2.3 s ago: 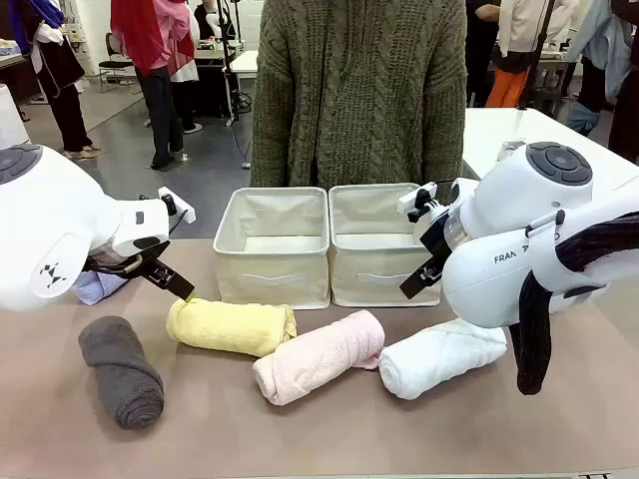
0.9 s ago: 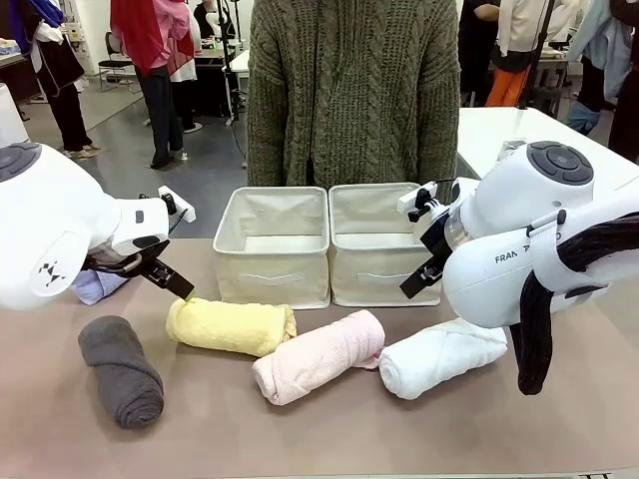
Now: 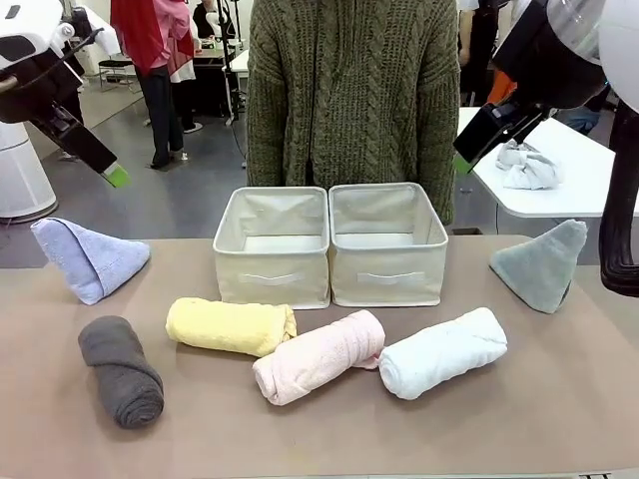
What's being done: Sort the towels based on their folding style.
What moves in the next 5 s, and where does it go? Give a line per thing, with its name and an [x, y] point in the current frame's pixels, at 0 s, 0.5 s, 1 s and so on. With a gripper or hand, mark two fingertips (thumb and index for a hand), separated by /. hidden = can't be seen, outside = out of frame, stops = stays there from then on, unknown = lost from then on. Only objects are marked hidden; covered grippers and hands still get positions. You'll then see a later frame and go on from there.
hand on the right: outside outside outside outside outside outside outside outside [450, 188]/[463, 209] [443, 215]/[468, 246] [436, 242]/[473, 282]
robot's left gripper: [122, 182]/[90, 155] [126, 196]/[94, 170] [55, 184]/[57, 168] outside outside outside outside outside outside outside outside
robot's right gripper: [513, 141]/[461, 168] [509, 150]/[459, 177] [544, 153]/[527, 156] outside outside outside stops

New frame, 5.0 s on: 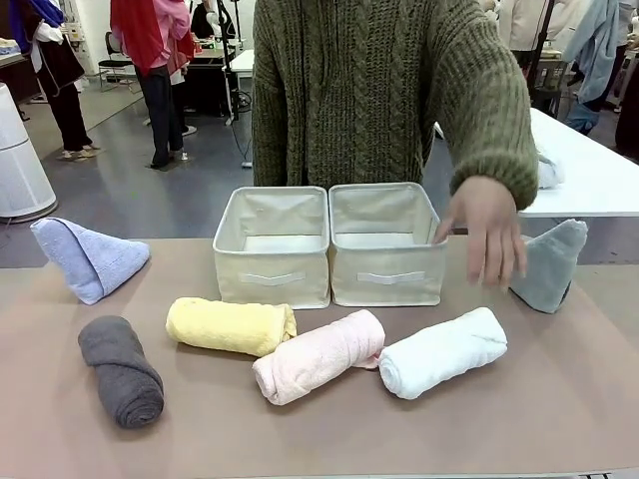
light blue triangle-folded towel: [91, 260] [91, 260] [91, 260] [91, 260] [91, 260] [91, 260] [90, 261] [85, 262] [72, 250] [47, 219] [23, 188]
white rolled towel: [443, 353] [443, 353] [443, 353] [443, 353] [449, 298] [420, 210] [390, 169] [379, 196] [380, 215] [379, 221] [378, 227]
hand on the right: [436, 242]/[473, 282] [428, 290]/[459, 338] [420, 329]/[445, 386] [423, 332]/[443, 382] [438, 272]/[452, 319] [413, 186]/[415, 227] [387, 146]/[380, 182] [371, 177]/[364, 208] [374, 193]/[371, 219] [394, 188]/[396, 206] [413, 182]/[421, 192]
robot's left gripper: outside [6, 208]/outside [3, 202]/outside [12, 209]/outside [50, 229]/[17, 216] [74, 248]/[46, 238] [65, 242]/[47, 237] [58, 246]/[52, 245] [31, 220]/[27, 218] outside outside

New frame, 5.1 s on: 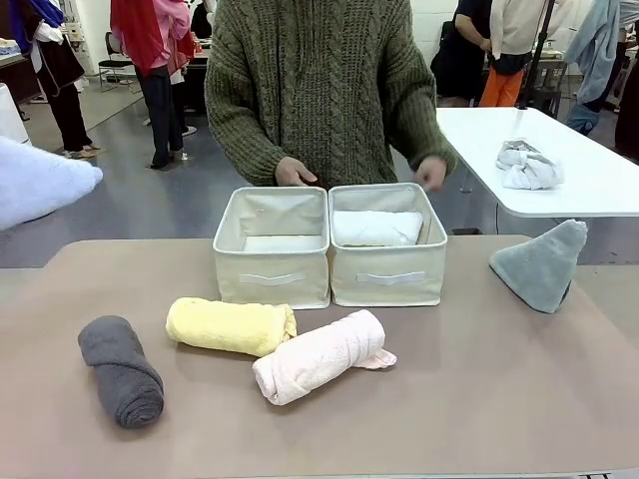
light blue triangle-folded towel: [18, 182] [55, 167] [66, 172] [82, 188] [6, 198] hidden hidden [1, 221] [2, 220] [4, 213] [26, 202]
pink rolled towel: [319, 357] [319, 357] [319, 357] [319, 357] [319, 357] [320, 358] [322, 359] [323, 359] [333, 306] [343, 233] [357, 219]
hand on the left: [316, 180]/[309, 188] [316, 177]/[311, 187] [304, 140]/[308, 149] [292, 140]/[294, 159] [324, 245]/[333, 285] [333, 319]/[347, 353] [336, 329]/[348, 369] [337, 333]/[348, 374] [344, 282]/[351, 321] [352, 212]/[356, 251] [366, 199]/[370, 233]
hand on the right: [417, 181]/[426, 190] outside outside [438, 217]/[442, 227] [439, 216]/[442, 226] [439, 215]/[442, 225] [437, 214]/[440, 224] [436, 214]/[439, 224] [441, 222]/[446, 232] [444, 221]/[447, 231] [437, 211]/[441, 220]
robot's left gripper: outside outside [10, 127]/[10, 121] [75, 145]/[76, 139] outside outside outside outside outside outside outside

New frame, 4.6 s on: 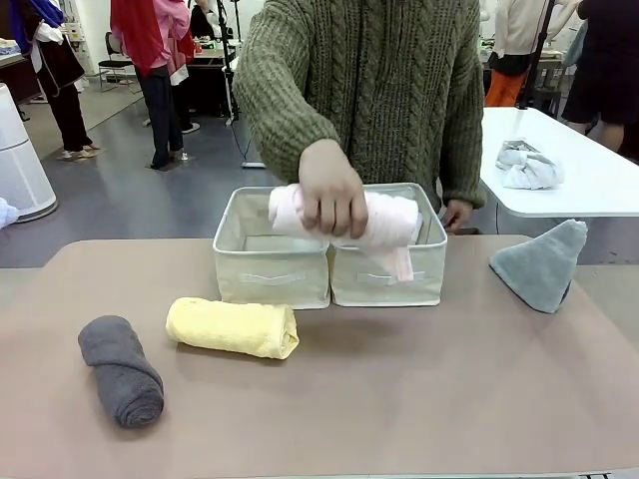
light blue triangle-folded towel: [4, 212] [32, 199] [60, 187] [84, 176] [112, 174] [201, 188] [235, 200] [258, 218] [257, 237] [254, 247] [253, 248]
pink rolled towel: [345, 218] [360, 220] [375, 222] [386, 226] [383, 237] [381, 243] stops
hand on the left: [353, 198]/[357, 237] [369, 199]/[373, 233] [386, 201]/[388, 229] [398, 206]/[400, 229] [395, 223]/[397, 246] [395, 230]/[397, 253] [399, 232]/[395, 258] [401, 228]/[396, 256] [374, 184]/[378, 205] [334, 139]/[340, 150] outside
hand on the right: [444, 221]/[447, 231] [436, 208]/[439, 218] [427, 196]/[431, 205] [420, 186]/[425, 195] [420, 188]/[425, 195] [420, 188]/[425, 195] [420, 188]/[425, 195] [424, 189]/[427, 196] [438, 198]/[436, 205] outside outside
robot's left gripper: outside outside [5, 116]/[6, 110] [24, 122]/[25, 116] [63, 118]/[65, 111] [183, 141]/[185, 136] [222, 152]/[224, 148] [239, 178]/[241, 173] [245, 210]/[247, 205] [243, 239]/[246, 235] [242, 246]/[249, 234]

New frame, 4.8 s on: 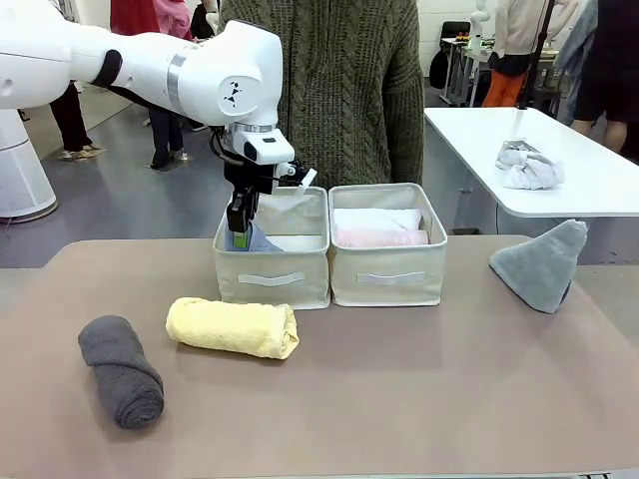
yellow rolled towel: [232, 327] [232, 327] [232, 327] [232, 327] [232, 327] [232, 327] [231, 330] [229, 338] [229, 339] [229, 304] [277, 198]
hand on the right: outside outside outside [406, 114]/[405, 129] [299, 169]/[294, 193] [227, 229]/[218, 257] [215, 283]/[201, 311] [212, 310]/[196, 344] [211, 314]/[196, 350] [214, 280]/[199, 315] [267, 171]/[251, 207]
robot's left gripper: [242, 244]/[248, 234] [240, 248]/[250, 231] [237, 239]/[250, 218] [99, 143]/[126, 120] outside outside outside outside outside outside outside
robot's right gripper: outside outside outside outside outside outside outside outside outside outside outside/[637, 191]

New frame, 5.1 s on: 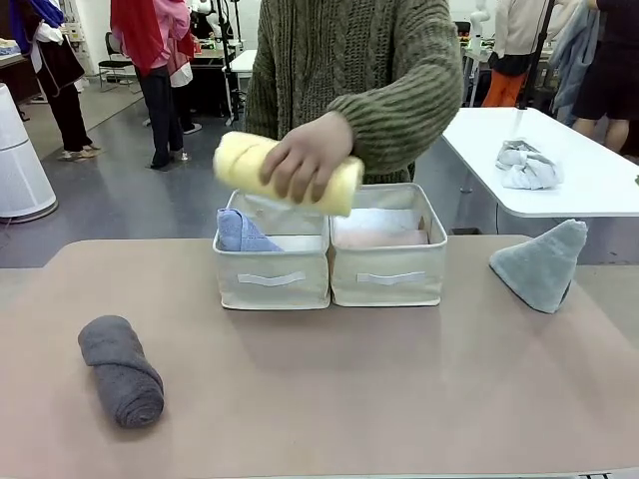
yellow rolled towel: [289, 174] [342, 183] [386, 201] [385, 226] [385, 252] [385, 258] stops
hand on the left: outside outside [337, 171]/[334, 179] [339, 178]/[338, 190] [338, 177]/[338, 189] [330, 170]/[333, 183] [296, 175]/[297, 188] [251, 190]/[247, 201] outside [220, 174]/[202, 186] [161, 153]/[130, 168]
hand on the right: [281, 146]/[264, 182] [337, 157]/[320, 192] [381, 179]/[367, 212] [377, 205]/[367, 238] [371, 228]/[369, 257] [372, 222]/[377, 252] [392, 203]/[401, 223] [421, 179]/[429, 185] outside outside outside
robot's right gripper: outside outside outside outside/[593, 190] [623, 194]/[572, 198] [608, 217]/[560, 220] [597, 229]/[551, 232] [589, 244]/[547, 244] [574, 246]/[554, 245] [564, 249]/[555, 248] [597, 222]/[587, 223]

